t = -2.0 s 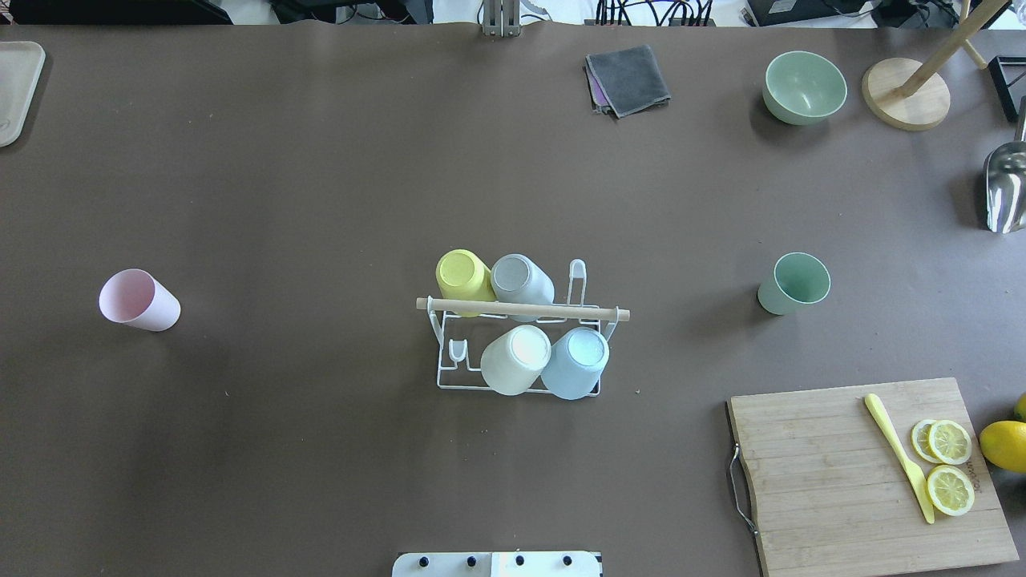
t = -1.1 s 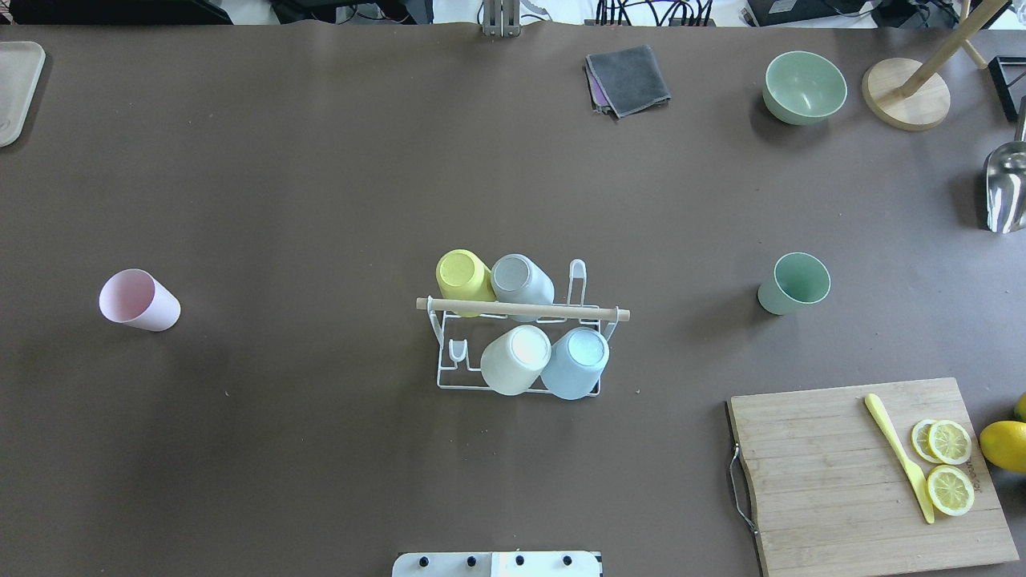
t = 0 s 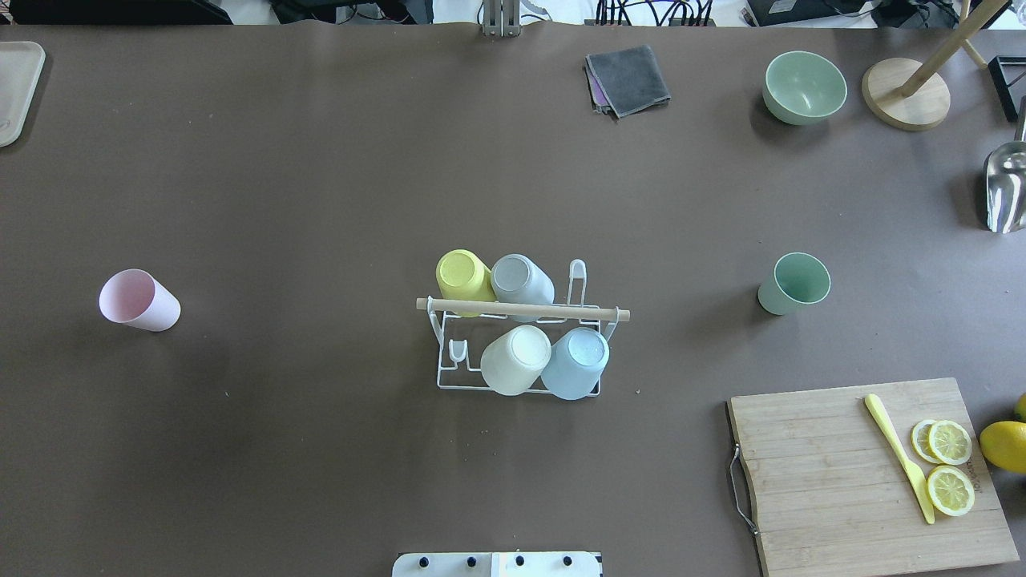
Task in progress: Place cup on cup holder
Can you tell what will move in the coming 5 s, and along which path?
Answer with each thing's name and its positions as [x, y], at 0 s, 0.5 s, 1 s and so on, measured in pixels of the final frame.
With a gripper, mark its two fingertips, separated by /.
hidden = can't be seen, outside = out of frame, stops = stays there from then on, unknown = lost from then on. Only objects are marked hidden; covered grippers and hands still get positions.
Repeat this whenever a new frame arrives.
robot's left gripper: outside outside outside/[36, 184] [4, 131]/[43, 175] [3, 94]/[40, 149] [48, 102]/[79, 162] [80, 107]/[105, 171] [127, 133]/[140, 199] [163, 211]/[157, 275] [174, 242]/[163, 303] [177, 264]/[165, 322]
robot's right gripper: outside [977, 222]/outside [879, 230]/[938, 212] [809, 213]/[868, 192] [773, 254]/[827, 229] [760, 252]/[808, 220] [753, 257]/[793, 219] [758, 269]/[793, 229] [764, 273]/[797, 233] [768, 281]/[800, 243] [770, 290]/[803, 254]

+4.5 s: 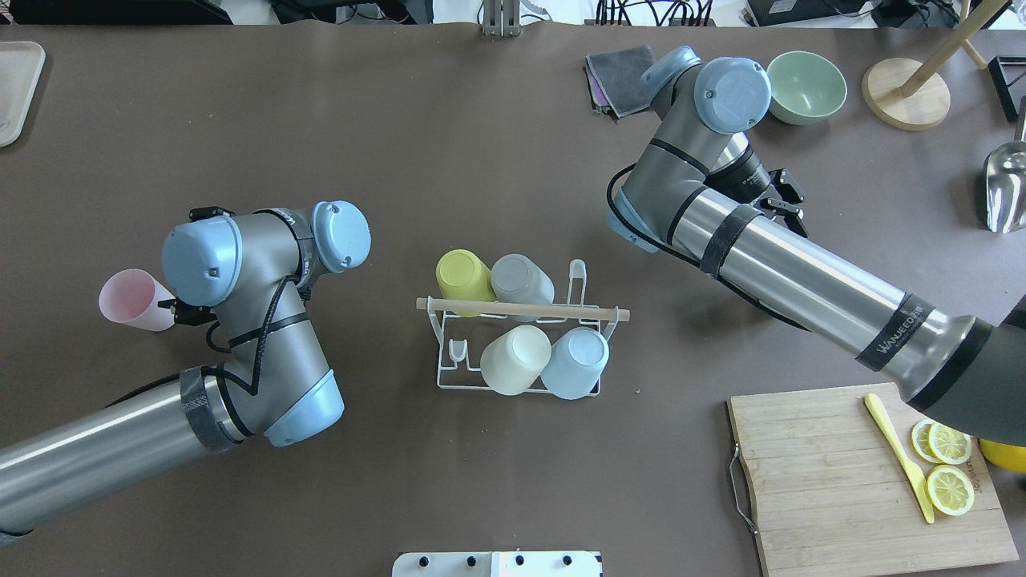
pink cup: [139, 300] [139, 300] [139, 300] [139, 300] [137, 299] [129, 295] [128, 292] hidden hidden hidden [112, 180]
green cup: hidden hidden hidden [794, 284] [794, 284] [794, 284] hidden hidden hidden [806, 239] [820, 214]
robot's left gripper: [174, 243]/[163, 303] [177, 264]/[165, 323] [165, 272]/[151, 330] [154, 276]/[138, 333] [144, 273]/[127, 329] [129, 272]/[111, 329] [115, 274]/[99, 320] [99, 247]/[78, 291] [86, 197]/[61, 244] [75, 157]/[57, 206] [97, 153]/[86, 204]
robot's right gripper: [768, 282]/[800, 243] [770, 291]/[803, 255] [777, 295]/[811, 261] [772, 299]/[807, 267] [775, 301]/[809, 270] [776, 307]/[808, 277] [776, 312]/[808, 281] [780, 318]/[807, 292] [788, 306]/[811, 282] [798, 274]/[820, 249] [812, 234]/[832, 212]

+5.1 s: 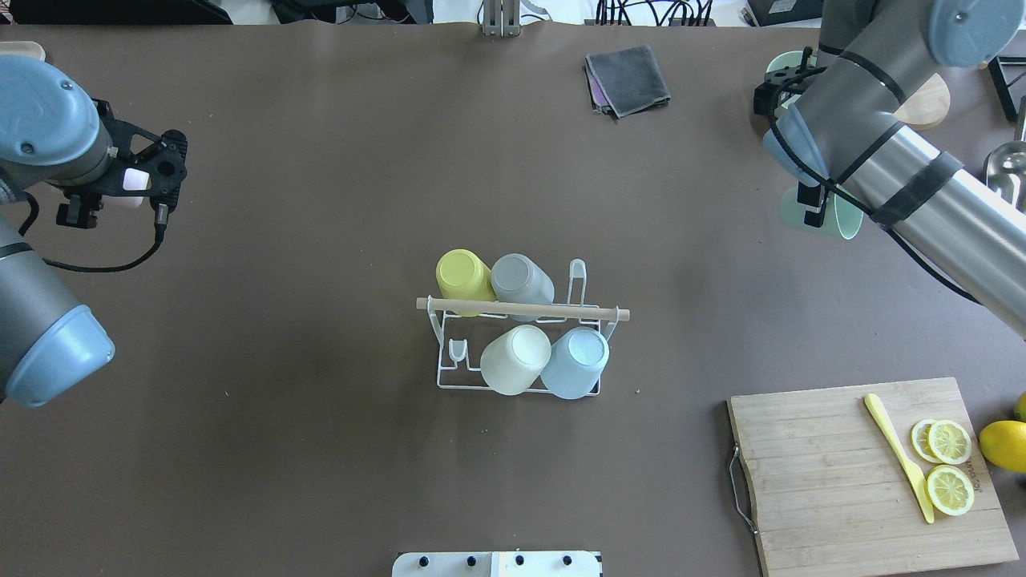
pink cup: [112, 180] [134, 152] [160, 133] [194, 130] [220, 152] [261, 197] [311, 266] [385, 304] [426, 316] [443, 322] [453, 326]
green cup: [822, 210] [787, 162] [769, 137] [762, 123] [769, 115] [735, 115] [678, 129] [643, 134] [594, 176] [583, 206] [580, 234]
robot's left gripper: [103, 151]/[92, 202] [140, 121]/[141, 174] [149, 105]/[166, 159] [182, 112]/[208, 163] [225, 131]/[254, 183] [283, 172]/[308, 231] [334, 237]/[352, 301] [411, 273]/[426, 331] [455, 280]/[470, 340] [468, 304]/[480, 362] [479, 297]/[494, 354]
robot's right gripper: [811, 228]/[831, 207] [773, 176]/[792, 158] [759, 157]/[775, 135] [754, 144]/[770, 121] [765, 134]/[778, 106] [717, 142]/[731, 108] [662, 153]/[679, 118] [626, 154]/[645, 112] [574, 202]/[594, 156] [560, 248]/[579, 199] [558, 271]/[576, 223]

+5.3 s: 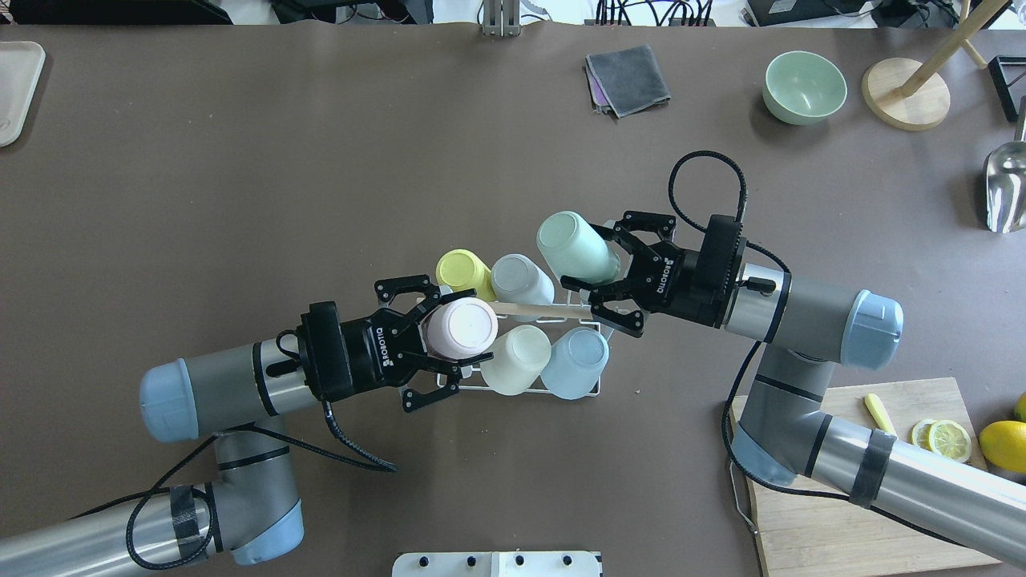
pink cup: [460, 329] [461, 338] [462, 346] [462, 346] [458, 359] stops
green cup: [579, 252] [582, 256] [585, 260] [585, 261] [579, 281] stops
robot's left gripper: [479, 296]/[494, 352] [476, 310]/[491, 365] [480, 316]/[493, 371] [479, 317]/[493, 372] [471, 309]/[489, 383] [467, 305]/[485, 380] [384, 282]/[406, 361] [293, 198]/[323, 268] [191, 157]/[226, 218] [110, 149]/[155, 206] [48, 179]/[108, 214]
robot's right gripper: [561, 277]/[579, 229] [565, 282]/[583, 235] [568, 286]/[586, 239] [568, 289]/[586, 241] [576, 299]/[599, 236] [630, 293]/[648, 229] [738, 282]/[747, 226] [834, 256]/[854, 216] [950, 241]/[987, 219] outside outside

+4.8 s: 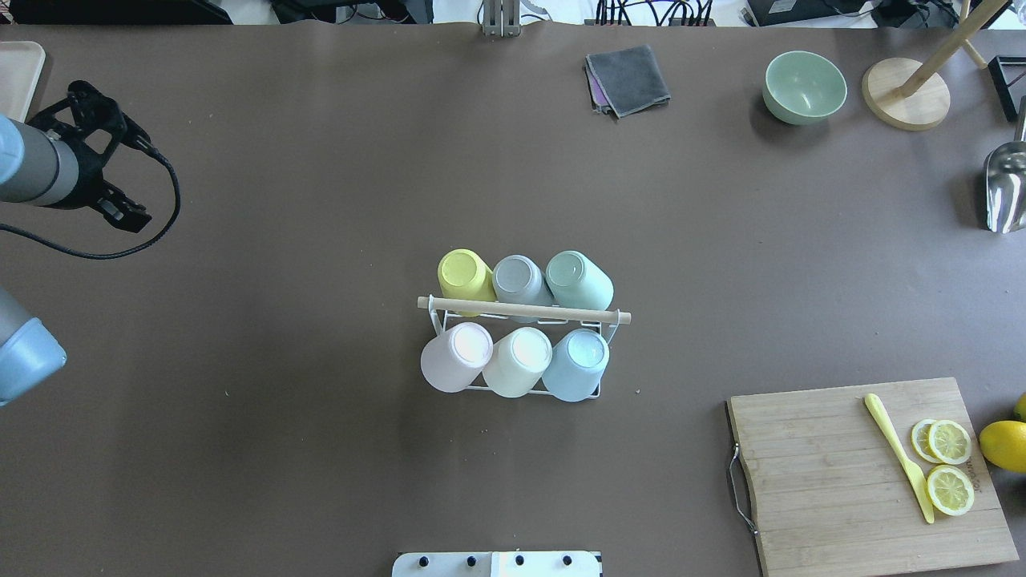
robot's left gripper: [80, 165]/[136, 211] outside/[33, 212] outside outside outside outside outside outside outside outside outside

